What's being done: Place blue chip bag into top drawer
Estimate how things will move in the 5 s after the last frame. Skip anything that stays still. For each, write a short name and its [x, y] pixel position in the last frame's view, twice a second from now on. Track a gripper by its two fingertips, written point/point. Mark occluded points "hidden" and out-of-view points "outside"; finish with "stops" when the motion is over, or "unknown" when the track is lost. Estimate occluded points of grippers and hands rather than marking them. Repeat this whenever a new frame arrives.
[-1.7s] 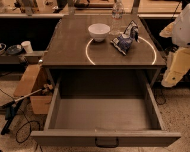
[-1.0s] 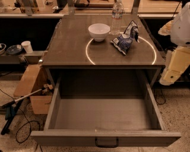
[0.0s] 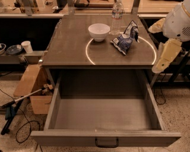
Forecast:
robot gripper with yellow fingers: [154, 71]/[149, 30] [151, 65]/[146, 28] [148, 59]/[143, 25] [144, 56]/[140, 23] [141, 54]/[137, 22] [138, 53]/[135, 20] [135, 52]/[134, 19] [134, 52]/[133, 19] [132, 53]/[131, 20] [130, 51]/[127, 19] [131, 47]/[126, 17]

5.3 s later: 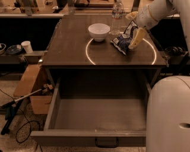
blue chip bag: [126, 39] [126, 39] [126, 39] [125, 39] [123, 39] [122, 38] [121, 37] [120, 33] [120, 28] [121, 27] [123, 26]
robot gripper with yellow fingers: [130, 47]/[126, 17] [132, 49]/[128, 18] [131, 50]/[129, 20] [131, 48]/[129, 22] [129, 44]/[127, 29] [128, 41]/[127, 30] [128, 38]/[128, 29] [126, 33]/[126, 25] [126, 28]/[127, 20] [128, 27]/[128, 19] [130, 26]/[130, 18]

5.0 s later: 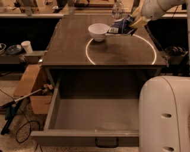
blue chip bag: [123, 26] [131, 25] [136, 24] [141, 23] [139, 24] [136, 27] [132, 32] [134, 33] [136, 37] [137, 43] [138, 53]
robot gripper with yellow fingers: [130, 26]/[130, 18] [138, 25]/[138, 16] [144, 24]/[145, 15] [149, 24]/[150, 15] [148, 25]/[149, 15] [144, 27]/[146, 18] [140, 32]/[142, 23] [143, 34]/[144, 24] [144, 38]/[146, 28] [146, 44]/[148, 34] [147, 54]/[148, 45]

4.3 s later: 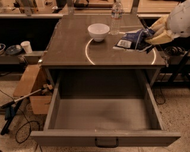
blue chip bag: [137, 40] [137, 50] [138, 59] [139, 67] [137, 72] [135, 76] [130, 79] [126, 81] [124, 84] [126, 89] [128, 93]
robot gripper with yellow fingers: [145, 41]/[147, 31] [146, 51]/[148, 41] [147, 61]/[149, 51] [147, 69]/[149, 60] [146, 74]/[148, 65] [143, 78]/[146, 70] [138, 81]/[141, 72] [133, 83]/[136, 75] [132, 85]/[134, 78] [134, 91]/[136, 83] [135, 95]/[137, 88]

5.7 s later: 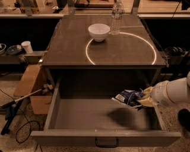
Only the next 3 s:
blue chip bag: [130, 99] [131, 101] [130, 104] [130, 106] [130, 106] [131, 107] [133, 111]
robot gripper with yellow fingers: [137, 101]/[139, 94] [137, 103]/[139, 96] [137, 105]/[139, 98] [136, 107]/[138, 100] [137, 107]/[139, 100] [136, 109]/[139, 99] [134, 114]/[140, 97]

